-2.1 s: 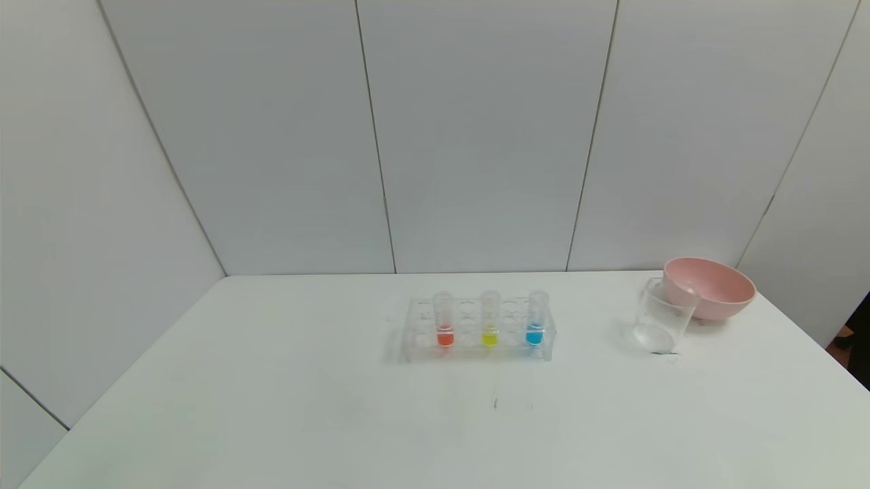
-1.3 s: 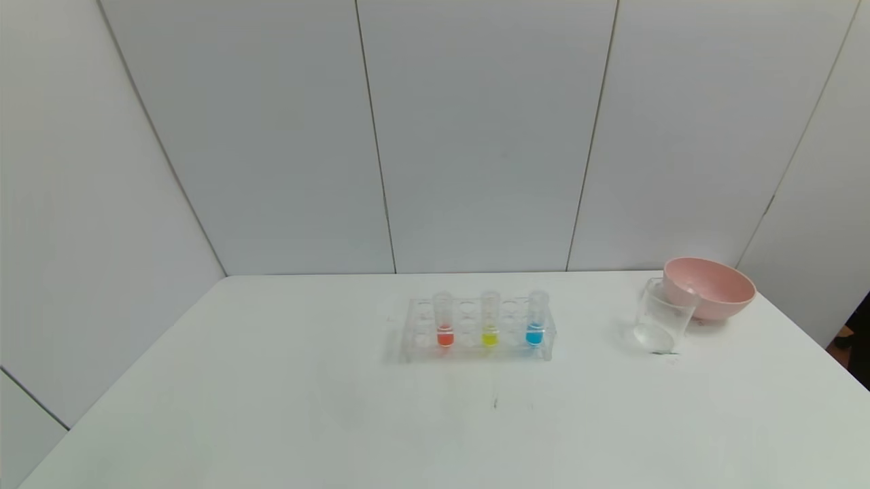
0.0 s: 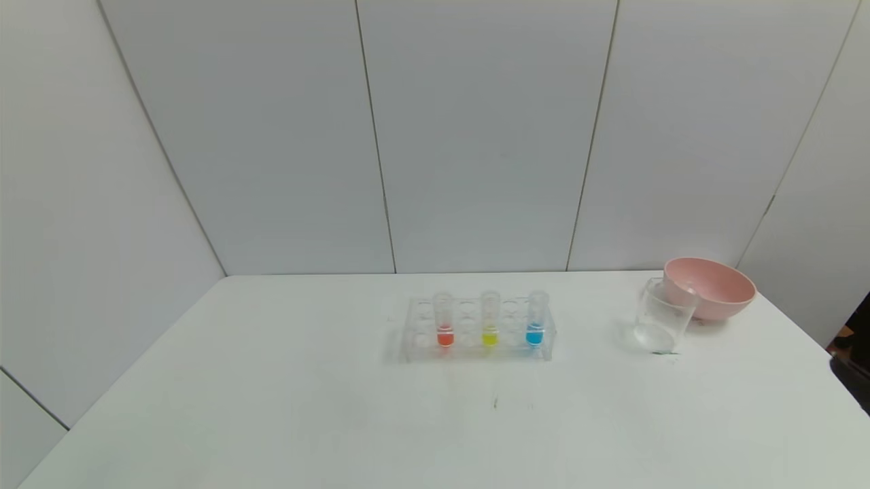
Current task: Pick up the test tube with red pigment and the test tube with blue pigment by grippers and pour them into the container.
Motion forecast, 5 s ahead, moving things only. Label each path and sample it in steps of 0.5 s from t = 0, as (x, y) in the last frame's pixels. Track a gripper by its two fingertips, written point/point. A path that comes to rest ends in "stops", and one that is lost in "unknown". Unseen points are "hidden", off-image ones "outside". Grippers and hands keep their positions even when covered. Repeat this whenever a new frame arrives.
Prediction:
robot's right gripper: (851, 366)/outside (708, 321)/(780, 313) (542, 371)/(618, 353) (452, 393)/(525, 370) (423, 383)/(492, 360) (407, 327)/(471, 312) (409, 304)/(467, 292) (406, 305)/(463, 293) (419, 302)/(458, 294) (432, 299)/(447, 295) (429, 287)/(445, 284)

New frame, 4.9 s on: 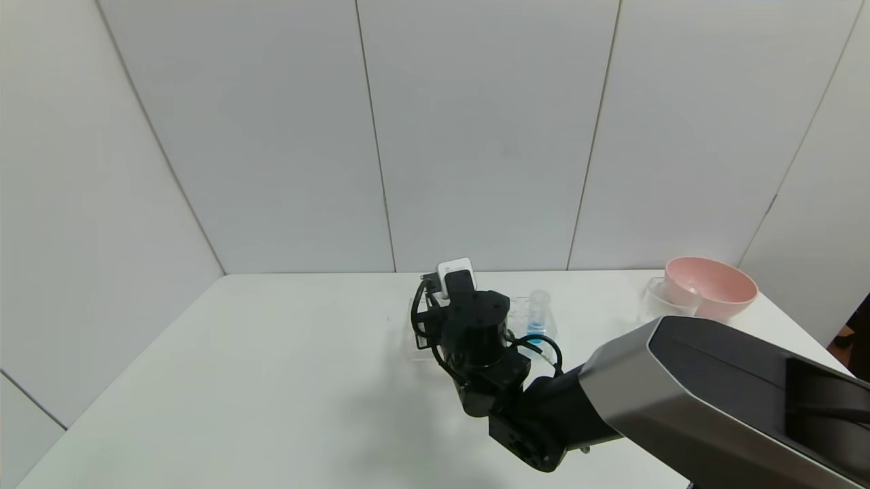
test tube with red pigment: hidden hidden hidden (510, 336) (654, 339) (795, 327) (790, 280) (731, 267) (731, 266) (740, 273) (738, 281)
robot's right gripper: (430, 293)/(446, 290) (429, 264)/(446, 261) (433, 255)/(451, 252) (467, 300)/(484, 292) (624, 315)/(637, 306) (785, 301)/(793, 293) (783, 259)/(792, 253) (719, 244)/(727, 238) (703, 247)/(710, 240) (718, 264)/(722, 254) (711, 277)/(714, 266)

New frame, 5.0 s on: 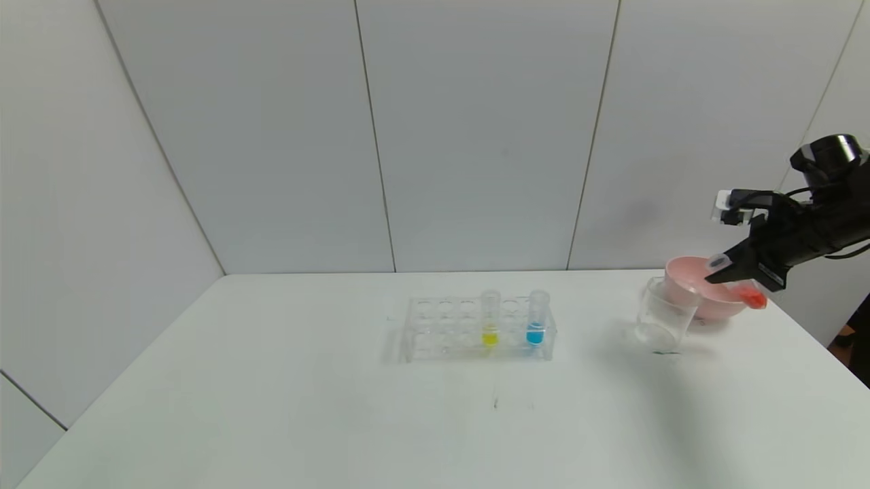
test tube with red pigment: (738, 281) (743, 284) (752, 278) (750, 272) (750, 266) (751, 260) (752, 255) (755, 251) (759, 251) (756, 250) (743, 232)
robot's right gripper: (711, 277)/(714, 266) (713, 283)/(715, 271) (719, 281)/(720, 267) (719, 280)/(720, 266) (717, 272)/(718, 257) (715, 271)/(715, 256) (715, 265)/(714, 250) (718, 263)/(715, 247) (725, 265)/(721, 249) (725, 263)/(721, 247) (700, 239)/(706, 225)

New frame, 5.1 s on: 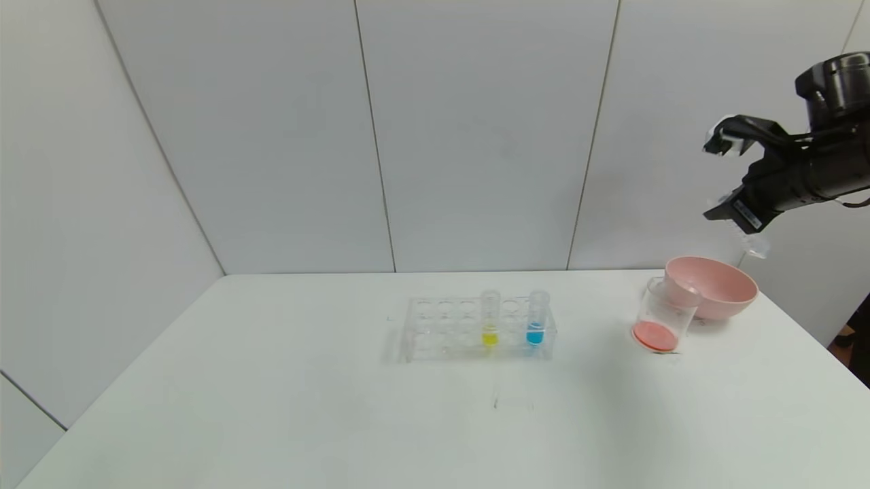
test tube with red pigment: (739, 227) (761, 205) (771, 217) (763, 242) (743, 239) (724, 246) (712, 266) (710, 283) (708, 291) (708, 291) hidden
robot's right gripper: (706, 220)/(716, 209) (742, 180)/(758, 175) (759, 178)/(777, 174) (762, 219)/(779, 219) (742, 208)/(758, 209) (720, 220)/(734, 221) (708, 228)/(734, 229) (707, 230)/(750, 232) (698, 256)/(755, 259) (660, 285)/(732, 293) (572, 307)/(639, 308)

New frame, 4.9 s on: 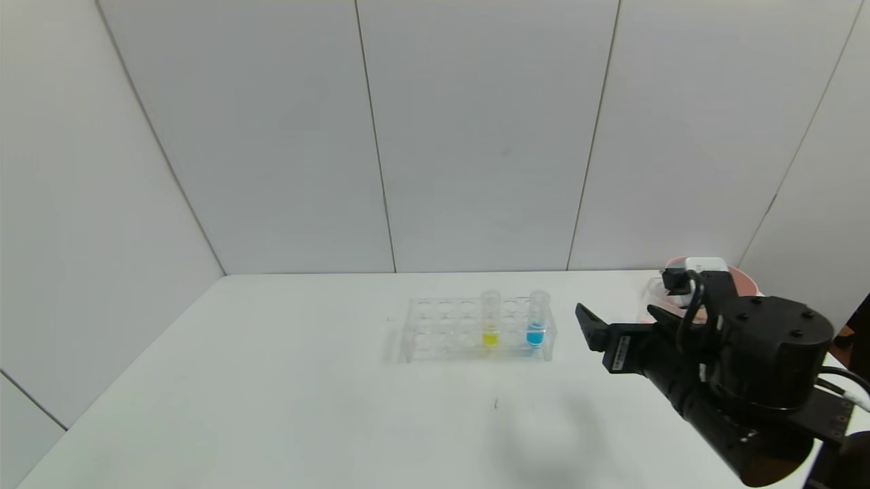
test tube with blue pigment: (537, 322) (537, 322) (537, 322) (537, 322) (537, 322) (538, 322) hidden hidden hidden (611, 299) (711, 313)
robot's right gripper: (581, 307)/(650, 308) (530, 310)/(592, 310) (514, 297)/(571, 295) (510, 296)/(565, 294) (518, 297)/(553, 295) (526, 295)/(542, 294) (528, 284)/(545, 282) (536, 252)/(554, 249) (541, 249)/(559, 246) (575, 284)/(591, 278) (694, 292)/(704, 285)

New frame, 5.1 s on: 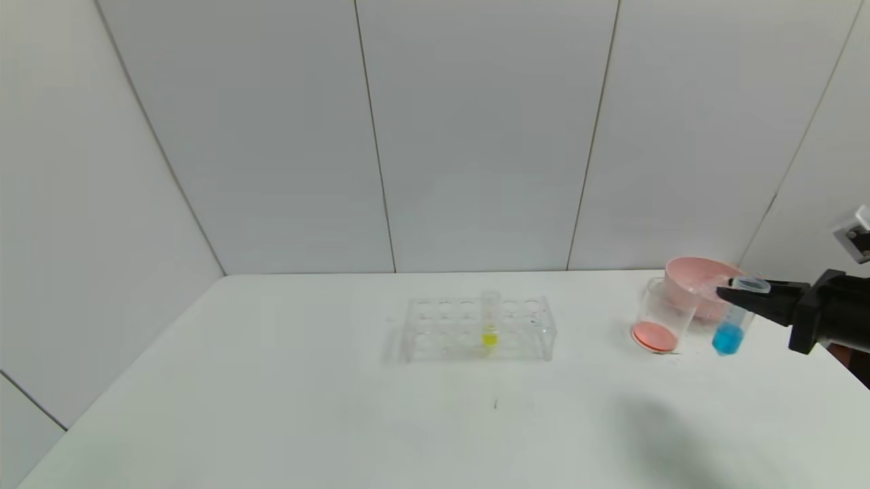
test tube with blue pigment: (738, 316) (781, 282) (772, 269) (752, 269) (761, 262) (754, 266) (747, 270) (740, 269) (741, 267) (746, 264) (752, 261)
robot's right gripper: (725, 291)/(735, 283) (762, 262)/(771, 254) (746, 251)/(754, 242) (727, 260)/(732, 249) (728, 260)/(732, 246) (729, 269)/(731, 254) (716, 274)/(716, 259) (712, 273)/(711, 258) (710, 274)/(708, 258) (714, 273)/(712, 257) (723, 271)/(719, 255)

